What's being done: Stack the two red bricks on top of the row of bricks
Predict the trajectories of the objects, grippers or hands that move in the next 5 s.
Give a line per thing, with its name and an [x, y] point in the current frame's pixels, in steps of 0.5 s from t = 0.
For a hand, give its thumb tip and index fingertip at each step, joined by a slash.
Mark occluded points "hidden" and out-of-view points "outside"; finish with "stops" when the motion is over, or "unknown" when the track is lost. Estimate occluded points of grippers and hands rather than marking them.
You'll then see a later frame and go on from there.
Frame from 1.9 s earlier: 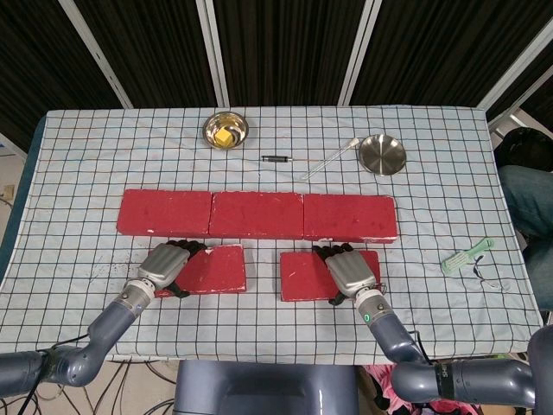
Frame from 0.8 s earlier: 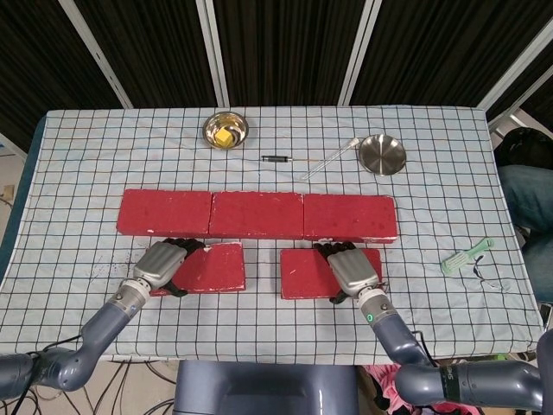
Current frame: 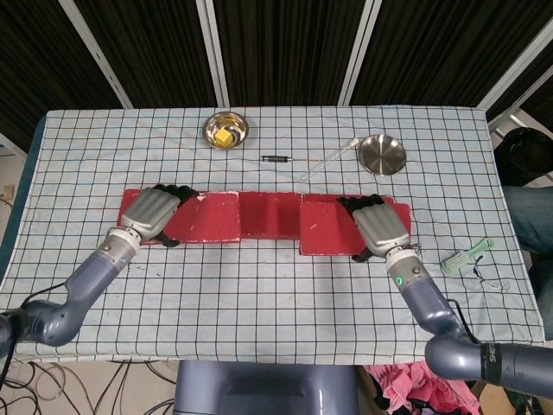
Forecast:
red brick: [188, 218] [198, 193] [207, 200] [207, 204] [211, 205] stops
red brick: [355, 229] [340, 198] [330, 202] [324, 205] [320, 204] stops
left robot hand: [178, 243]/[198, 194] [188, 216]/[206, 169] [197, 222]/[217, 177] [197, 225]/[217, 181] [201, 226]/[222, 183] stops
right robot hand: [353, 258]/[338, 200] [338, 223]/[321, 169] [328, 226]/[313, 174] [321, 227]/[307, 177] [318, 227]/[304, 177] [317, 229]/[303, 179] stops

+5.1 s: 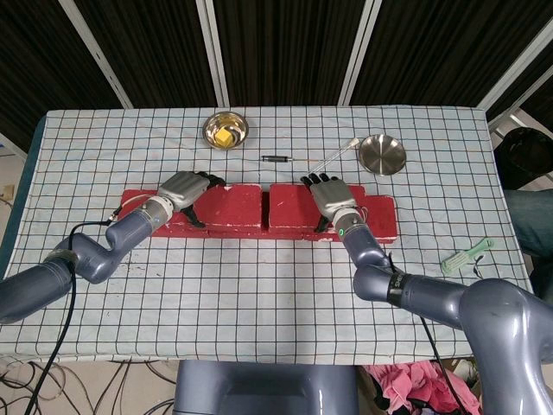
right robot hand: [315, 231]/[302, 178] [317, 230]/[303, 177] [323, 228]/[310, 175] [325, 228]/[312, 175] [326, 228]/[315, 175] [327, 228]/[315, 175] [327, 228]/[317, 175] [328, 228]/[317, 175] stops

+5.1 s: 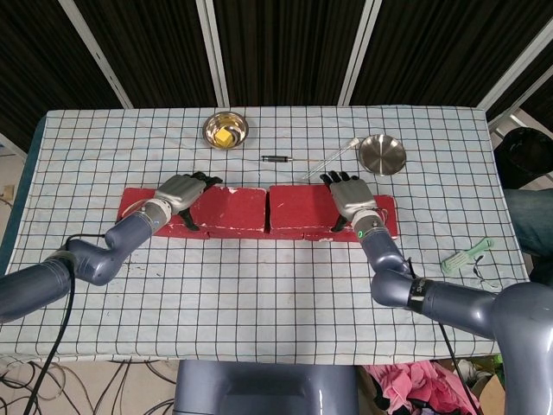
left robot hand: [198, 229]/[222, 181] [196, 230]/[219, 181] [192, 229]/[216, 180] [163, 235]/[189, 183] [113, 253]/[132, 201] [126, 263]/[147, 211] [138, 267]/[159, 215] [142, 269]/[164, 217] [146, 270]/[167, 220] [143, 270]/[166, 218] [126, 258]/[143, 199]
right robot hand: [333, 230]/[321, 176] [333, 229]/[322, 176] [335, 230]/[324, 176] [337, 232]/[327, 177] [343, 231]/[336, 176] [350, 231]/[344, 175] [354, 231]/[348, 174] [356, 231]/[351, 174] [359, 230]/[353, 174] [359, 230]/[354, 174] [381, 220]/[382, 160]

